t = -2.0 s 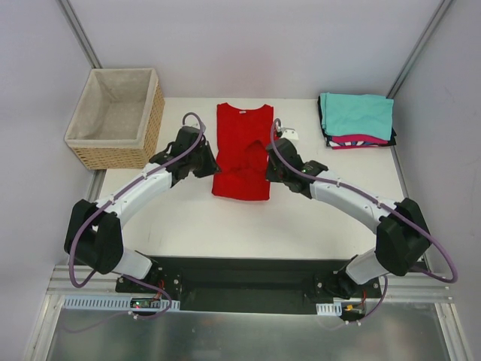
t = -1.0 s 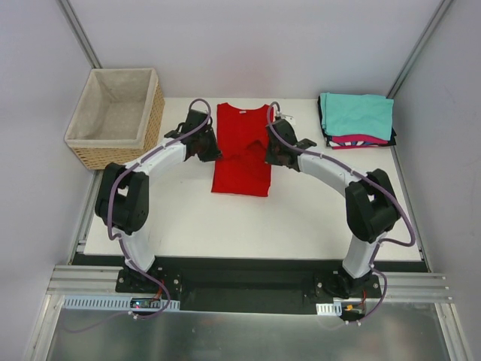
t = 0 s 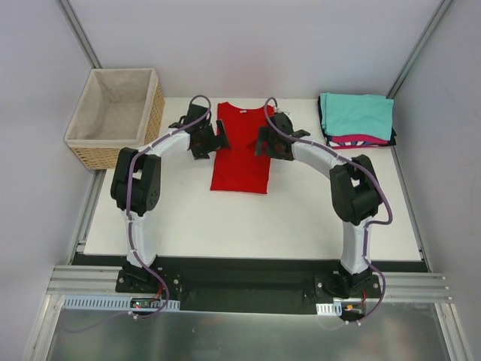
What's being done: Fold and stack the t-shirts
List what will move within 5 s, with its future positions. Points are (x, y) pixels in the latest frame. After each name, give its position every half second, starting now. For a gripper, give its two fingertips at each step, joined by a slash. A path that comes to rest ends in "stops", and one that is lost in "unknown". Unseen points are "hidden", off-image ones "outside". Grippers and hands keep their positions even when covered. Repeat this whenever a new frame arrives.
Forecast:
red t-shirt: (243, 149) (243, 149) (243, 149) (243, 149) (243, 150) (244, 153) (247, 165) (252, 178) (255, 186) stops
robot's left gripper: (209, 155)/(230, 147) (207, 163)/(229, 154) (204, 191)/(225, 182) (193, 185)/(214, 175) (187, 188)/(208, 177) (186, 188)/(207, 177) (185, 189)/(207, 178) (186, 197)/(207, 186) (196, 202)/(216, 193) (199, 233)/(216, 223) (207, 236)/(221, 226)
robot's right gripper: (259, 152)/(281, 156) (245, 156)/(270, 157) (253, 178)/(276, 179) (237, 175)/(259, 176) (237, 189)/(258, 191) (234, 193)/(255, 194) (238, 212)/(260, 212) (252, 232)/(275, 231) (239, 213)/(264, 210) (277, 222)/(303, 221) (279, 231)/(304, 232)

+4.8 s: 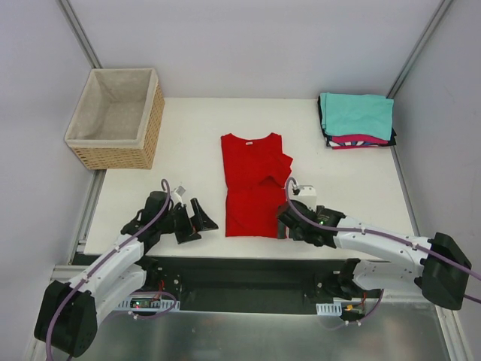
robot's left gripper: (201, 235)/(217, 225) (216, 236)/(228, 227) (221, 236)/(233, 228) (220, 235)/(233, 228) (221, 235)/(233, 227) (222, 234)/(234, 226) (225, 232)/(236, 224) (225, 233)/(233, 227) (229, 233)/(234, 229) (229, 233)/(232, 232) (230, 234)/(231, 232)
robot's right gripper: (283, 230)/(308, 230) (270, 233)/(293, 235) (268, 230)/(289, 235) (296, 222)/(318, 230) (283, 214)/(300, 224) (284, 207)/(295, 217) (288, 217)/(299, 226) (288, 219)/(300, 228) (288, 220)/(300, 229) (287, 221)/(299, 230) (277, 226)/(288, 234)

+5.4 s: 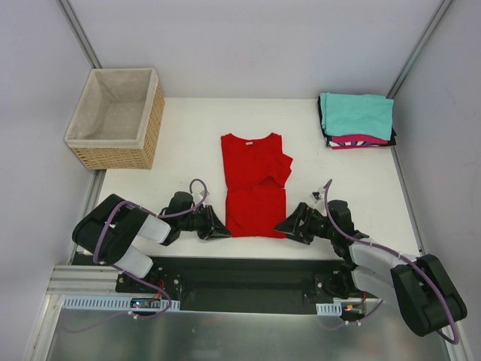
red t-shirt: (255, 186) (255, 186) (255, 186) (255, 186) (255, 179) (255, 170) (255, 163) (255, 156) (255, 150) (255, 145) (254, 140)
robot's left gripper: (229, 233)/(231, 232) (229, 234)/(231, 233) (229, 234)/(230, 232) (228, 233)/(229, 232) (229, 216)/(230, 215) (231, 194)/(232, 194) (237, 162)/(238, 161) (237, 155)/(238, 155) (233, 136)/(233, 135) (232, 124)/(232, 124) (232, 117)/(233, 116)
robot's right gripper: (274, 227)/(284, 235) (279, 232)/(284, 236) (278, 234)/(280, 236) (279, 234)/(279, 234) (279, 222)/(279, 222) (275, 201)/(275, 201) (273, 174)/(273, 174) (275, 151)/(275, 151) (274, 136)/(274, 136) (274, 122)/(274, 122) (277, 119)/(277, 119)

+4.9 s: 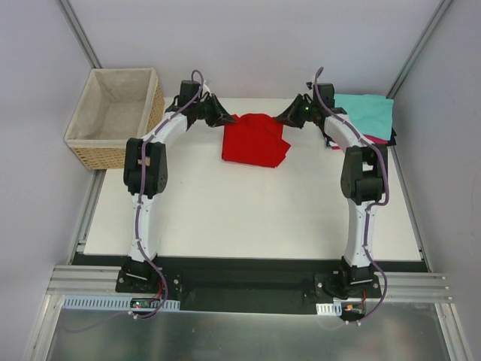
red t-shirt: (254, 141) (253, 138) (253, 138) (253, 138) (253, 138) (254, 146) (257, 173) (256, 193) (250, 197) stops
robot's left gripper: (234, 119)/(234, 119) (223, 124)/(235, 112) (223, 124)/(236, 111) (248, 124)/(264, 117) (245, 136)/(260, 128) (242, 156)/(257, 148) (250, 185)/(266, 181) (242, 205)/(258, 202) (236, 173)/(253, 172) (211, 183)/(230, 179) (211, 187)/(230, 183)
robot's right gripper: (277, 120)/(277, 120) (273, 115)/(282, 125) (263, 105)/(278, 115) (272, 143)/(289, 151) (285, 141)/(302, 147) (288, 147)/(305, 153) (290, 161)/(307, 166) (284, 172)/(301, 176) (251, 179)/(270, 178) (249, 195)/(269, 194) (295, 139)/(314, 148)

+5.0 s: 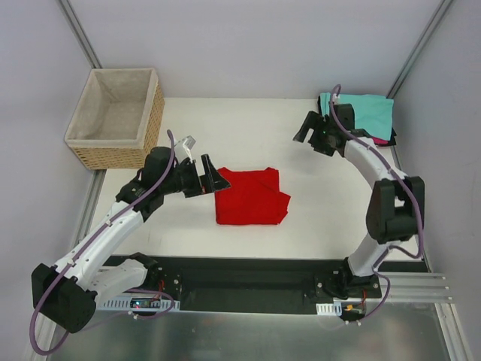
stack of folded shirts with teal top: (356, 120) (356, 120) (356, 121) (354, 122) (349, 126) (338, 138) (337, 141) (337, 141) (337, 141) (337, 141) (329, 149)
robot's right gripper: (295, 139)/(314, 148) (309, 117)/(325, 130) (324, 109)/(340, 122) (327, 109)/(342, 123) (319, 117)/(334, 132) (314, 136)/(328, 153) (291, 164)/(308, 178) (299, 128)/(319, 142) (321, 140)/(340, 152) (319, 142)/(338, 154) (313, 149)/(333, 160)

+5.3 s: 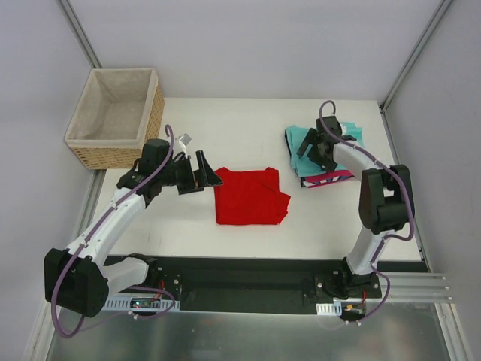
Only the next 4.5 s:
red t-shirt: (250, 197) (250, 197) (250, 197) (250, 197) (250, 197) (248, 199) (235, 205) (222, 211) stops
stack of folded shirts with teal top: (325, 154) (314, 161) (314, 165) stops
robot's left gripper: (204, 186)/(222, 180) (202, 189)/(220, 184) (201, 193)/(219, 188) (225, 198)/(242, 193) (235, 212)/(252, 205) (230, 215)/(247, 208) (213, 225)/(232, 217) (207, 215)/(227, 208) (193, 221)/(209, 210) (188, 234)/(204, 220)
robot's right gripper: (301, 157)/(321, 168) (282, 164)/(303, 174) (287, 170)/(310, 180) (301, 148)/(327, 158) (310, 161)/(337, 170) (311, 163)/(337, 172) (309, 166)/(335, 174) (307, 167)/(333, 176) (305, 168)/(331, 177) (304, 170)/(330, 178)

